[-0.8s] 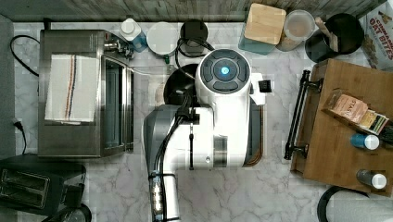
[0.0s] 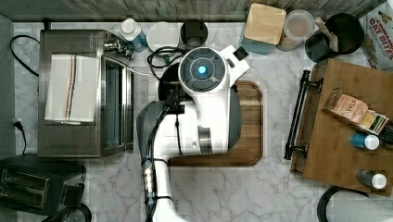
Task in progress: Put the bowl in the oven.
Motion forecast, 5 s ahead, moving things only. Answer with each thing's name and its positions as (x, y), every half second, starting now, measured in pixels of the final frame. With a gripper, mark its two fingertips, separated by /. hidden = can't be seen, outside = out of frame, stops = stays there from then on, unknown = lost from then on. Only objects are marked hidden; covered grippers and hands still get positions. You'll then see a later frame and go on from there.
black bowl: (183, 89) (157, 91) (131, 94) (120, 96) (108, 98) (99, 100) stops
gripper: (214, 92)/(208, 91) (183, 99)/(177, 99) (162, 107)/(157, 107) (149, 106)/(144, 106) (138, 98)/(133, 98) (126, 102)/(120, 101) (140, 102)/(119, 99) (158, 103)/(133, 98) (176, 97)/(151, 89) (177, 97)/(153, 89) (173, 98)/(149, 90)

